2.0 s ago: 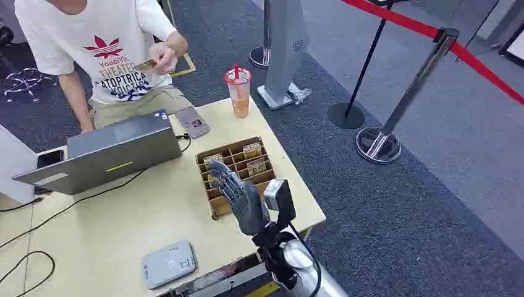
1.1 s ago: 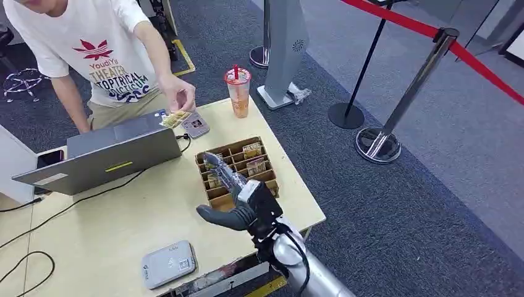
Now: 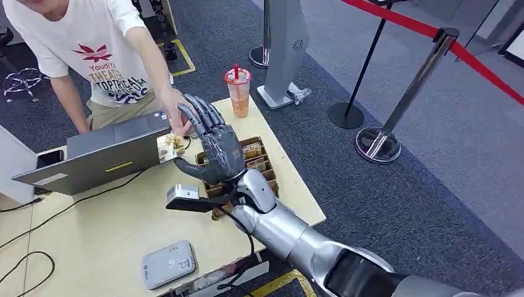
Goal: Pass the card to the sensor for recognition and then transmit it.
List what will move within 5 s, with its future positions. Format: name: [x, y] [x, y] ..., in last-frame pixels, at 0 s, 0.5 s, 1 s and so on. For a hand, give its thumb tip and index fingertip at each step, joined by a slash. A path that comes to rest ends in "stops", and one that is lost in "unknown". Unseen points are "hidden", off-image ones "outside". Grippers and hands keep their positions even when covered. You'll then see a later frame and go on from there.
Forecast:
yellow printed card: [170, 147] [174, 139] [164, 170] [155, 201] [149, 232] [161, 258] [173, 256] [183, 259] [176, 238] [169, 217] [168, 166]
five-fingered robot hand: [175, 161]/[179, 106] [181, 145]/[176, 135] [169, 171]/[165, 160] [157, 197]/[154, 186] [149, 223]/[148, 211] [160, 250]/[158, 238] [170, 247]/[169, 237] [180, 252]/[180, 241] [176, 231]/[176, 219] [171, 209]/[172, 198] [171, 159]/[172, 148]
human hand on the right: [178, 134]/[185, 134] [178, 130]/[189, 125] [179, 124]/[193, 121] [180, 119]/[197, 118] [182, 113]/[201, 115] [193, 111]/[204, 114] [192, 109]/[202, 114] [193, 110]/[202, 115] [187, 112]/[202, 115] [181, 113]/[201, 116] outside

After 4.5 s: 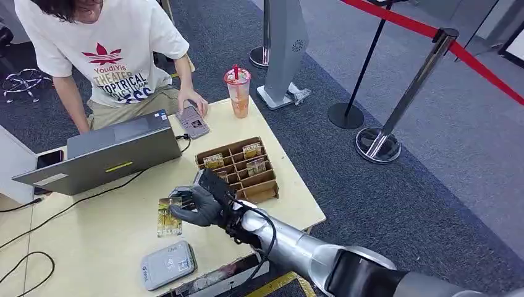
yellow printed card: [169, 217] [168, 166] [167, 115] [183, 66] [196, 65] [199, 81] [193, 98] hidden hidden hidden hidden
five-fingered robot hand: [171, 209]/[172, 198] [171, 159]/[172, 148] [170, 110]/[172, 99] [185, 66]/[187, 55] [198, 72]/[197, 59] [200, 90]/[199, 63] [196, 115]/[199, 62] [210, 129]/[208, 89] [223, 139]/[219, 111] [234, 150]/[231, 123] [245, 161]/[243, 135]
human hand on the right: [181, 113]/[201, 116] outside outside [164, 87]/[174, 89] [189, 70]/[189, 88] [193, 74]/[194, 88] [188, 98]/[197, 99] [178, 108]/[187, 107] [175, 109]/[185, 109] [178, 106]/[190, 108] [182, 103]/[196, 107]
human hand on the left: [91, 134]/[86, 139] [91, 134]/[86, 139] [91, 134]/[86, 139] [91, 134]/[86, 139] [91, 134]/[86, 139] [95, 130]/[91, 136] [106, 122]/[102, 127] [120, 116]/[118, 128] [122, 116]/[120, 130] [116, 119]/[112, 130] [110, 122]/[105, 130]

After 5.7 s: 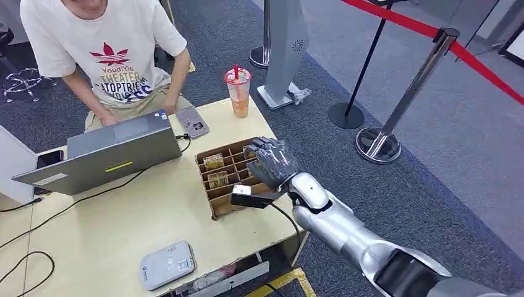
yellow hotel key card: [256, 168] [256, 168] [256, 168] [256, 168] [256, 168] [256, 168] [256, 168] [258, 167] [258, 166] [254, 158] [247, 145]
five-fingered robot hand: [249, 166]/[245, 148] [251, 167]/[249, 151] [258, 171]/[255, 154] [257, 170]/[254, 152] [257, 168]/[252, 149] [256, 167]/[251, 148] [255, 171]/[251, 154] [255, 170]/[251, 154] [253, 169]/[250, 156] [248, 160]/[245, 146] [241, 146]/[239, 133]
human hand on the right: [166, 112]/[172, 114] [159, 111]/[168, 114] [163, 112]/[169, 114] [161, 111]/[168, 114] [158, 111]/[167, 115] [156, 111]/[165, 115] [152, 111]/[161, 114] [166, 112]/[173, 114] [170, 112]/[178, 112] stops
human hand on the left: [118, 121]/[113, 128] [120, 121]/[114, 128] [120, 121]/[114, 128] [120, 121]/[114, 128] [120, 121]/[114, 128] [120, 121]/[114, 128] [120, 121]/[114, 128] [120, 121]/[114, 128] [112, 123]/[105, 130] [99, 128]/[94, 135] [97, 130]/[92, 136]

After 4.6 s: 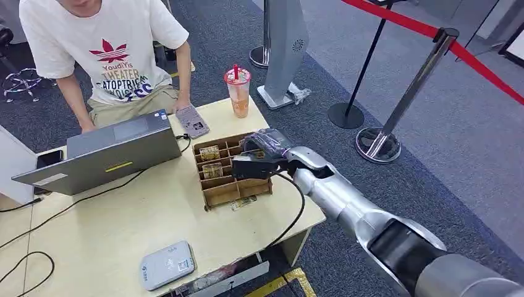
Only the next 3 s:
yellow hotel key card: [253, 156] [245, 142] [236, 128] [212, 106] [190, 91] [175, 85] [166, 81]
five-fingered robot hand: [247, 158]/[244, 144] [240, 143]/[238, 130] [232, 129]/[230, 116] [211, 106]/[208, 92] [195, 102]/[189, 81] [189, 114]/[179, 82] [185, 121]/[174, 83]
human hand on the right: [174, 112]/[180, 111] [174, 112]/[180, 110] [174, 96]/[182, 102] [180, 89]/[189, 94] [180, 86]/[189, 89] [175, 80]/[182, 83] [172, 76]/[178, 79]

